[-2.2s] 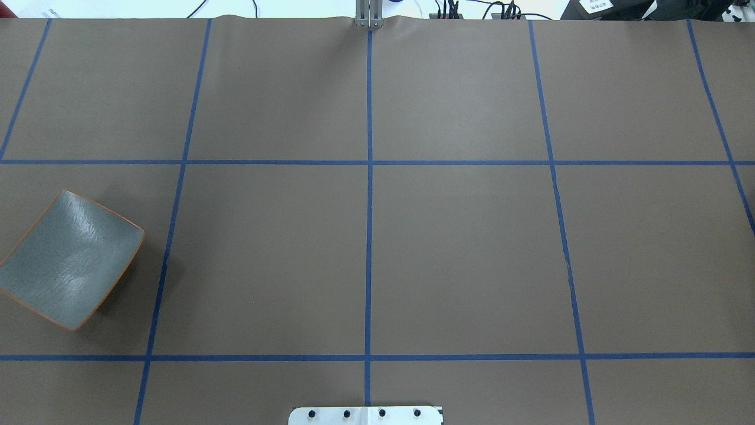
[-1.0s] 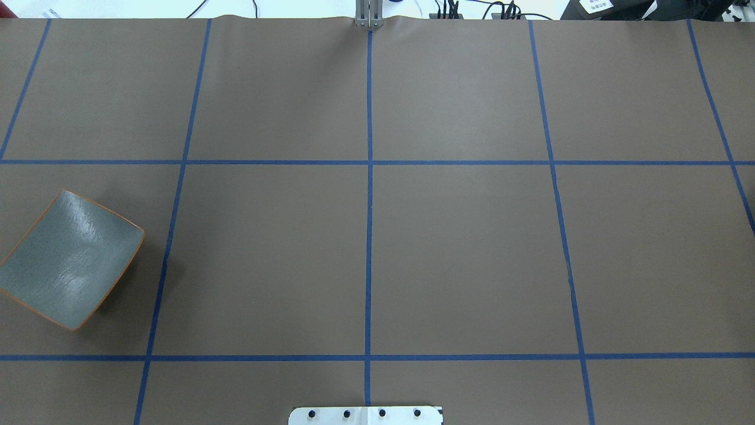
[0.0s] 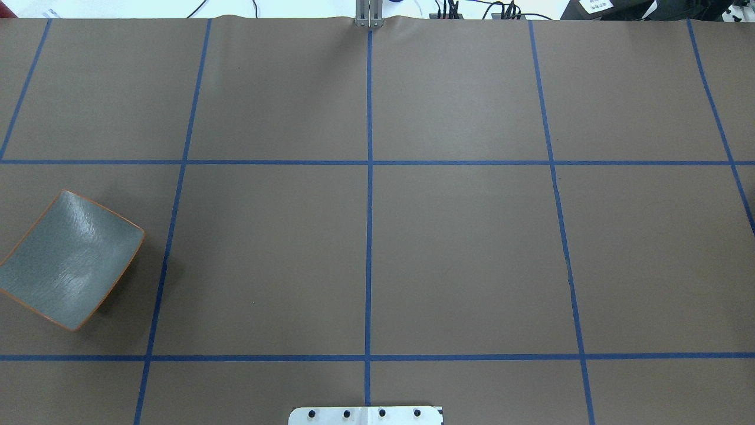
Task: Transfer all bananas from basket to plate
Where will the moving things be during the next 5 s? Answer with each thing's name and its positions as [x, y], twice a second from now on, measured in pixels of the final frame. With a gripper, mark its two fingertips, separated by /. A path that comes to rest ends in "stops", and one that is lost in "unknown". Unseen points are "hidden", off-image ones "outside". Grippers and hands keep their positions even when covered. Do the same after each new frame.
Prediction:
yellow banana: hidden hidden hidden hidden hidden hidden hidden [602, 109] [482, 138] [409, 161] [378, 178]
robot's left gripper: outside outside outside outside outside outside outside outside [53, 110]/[90, 107] [142, 124]/[175, 119] [209, 128]/[239, 126]
robot's right gripper: outside outside outside outside outside outside [725, 146]/[746, 147] [563, 164]/[582, 162] [449, 192]/[468, 191] [382, 215]/[402, 214] [358, 229]/[377, 227]

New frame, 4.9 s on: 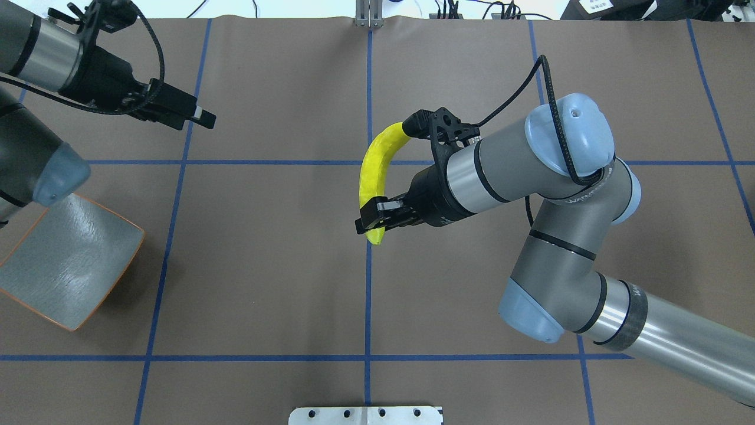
yellow banana: [379, 177] [377, 179] [377, 179] [377, 179] [377, 179] [377, 179] [379, 180] [380, 177] [376, 167] [371, 157] [297, 139]
robot's left gripper: [187, 125]/[217, 124] [290, 154]/[322, 142] [344, 170]/[380, 155] [352, 169]/[387, 154] [364, 182]/[398, 168] [372, 192]/[403, 181] [381, 194]/[403, 185] [387, 193]/[406, 183] [386, 192]/[405, 182] [374, 176]/[391, 166] [318, 150]/[334, 139]
robot's right gripper: [359, 227]/[378, 226] [357, 230]/[376, 228] [357, 230]/[376, 229] [357, 231]/[376, 230] [357, 231]/[377, 230] [357, 232]/[377, 231] [359, 232]/[378, 231] [356, 232]/[381, 231] [352, 223]/[397, 226] [389, 203]/[432, 210] [453, 179]/[492, 191]

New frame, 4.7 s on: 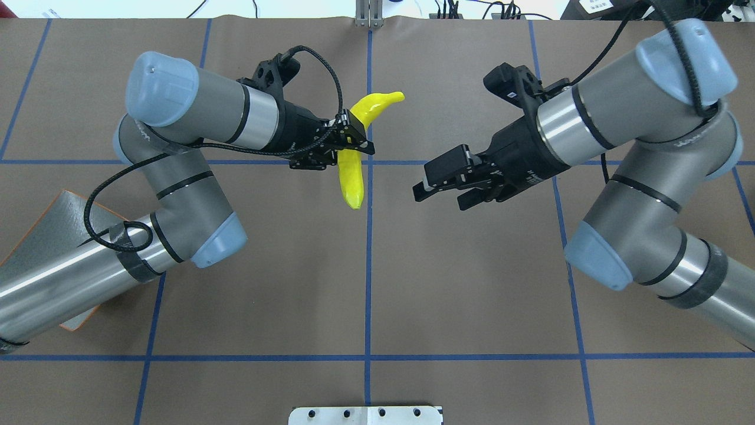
yellow banana: [356, 144] [244, 135] [140, 155] [61, 201] [35, 224] [45, 234] [61, 246] [73, 252] stops
robot's left gripper: [356, 162]/[373, 151] [263, 147]/[278, 137] [133, 164]/[147, 158] [64, 215]/[78, 210] [40, 241]/[55, 231] [47, 246]/[63, 235] [64, 262]/[81, 252] [42, 265]/[75, 244] [18, 223]/[48, 198] outside/[20, 139] outside/[17, 131]
robot's right gripper: [416, 195]/[457, 204] [490, 158]/[527, 174] [535, 135]/[572, 151] [560, 143]/[602, 149] [566, 149]/[610, 155] [568, 150]/[611, 156] [567, 150]/[610, 156] [567, 150]/[611, 155] [596, 143]/[639, 146] [698, 144]/[741, 137] outside

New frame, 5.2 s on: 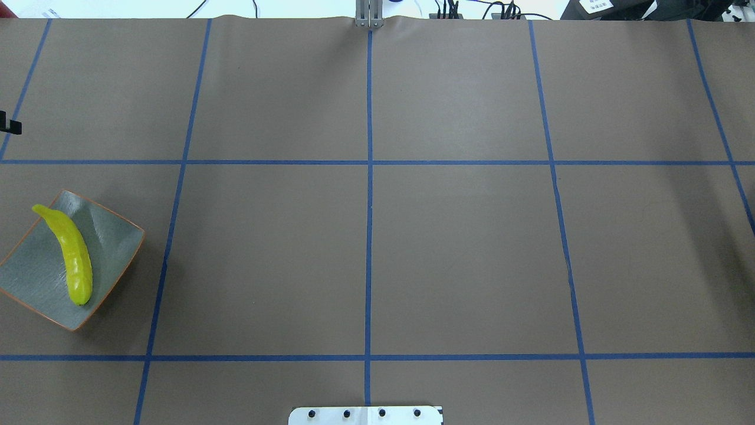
robot's left gripper: outside/[18, 129] outside/[24, 128] outside/[33, 128] outside/[40, 131] [2, 136]/[43, 134] stops

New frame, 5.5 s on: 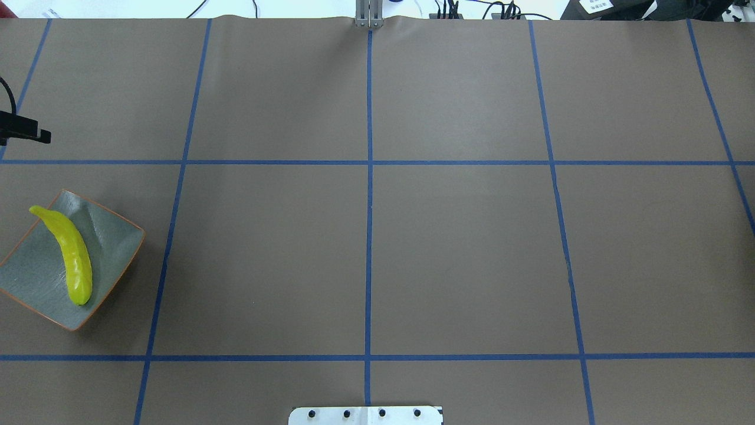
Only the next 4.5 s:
yellow banana with dark tip: hidden hidden hidden hidden [737, 78] [607, 95] [516, 128] [474, 159] [464, 169] [454, 179]
robot's left gripper: [6, 140]/[47, 139] [6, 140]/[47, 139] [6, 143]/[47, 141] [8, 145]/[48, 144] [24, 148]/[63, 148] [89, 135]/[126, 128] [200, 131]/[236, 113] [284, 136]/[320, 105] [332, 162]/[372, 126] [375, 193]/[418, 158]
robot's right gripper: outside outside outside outside [735, 41]/[752, 44] [608, 61]/[624, 67] [520, 93]/[536, 100] [478, 120]/[494, 126] [463, 131]/[480, 137] [453, 134]/[470, 140]

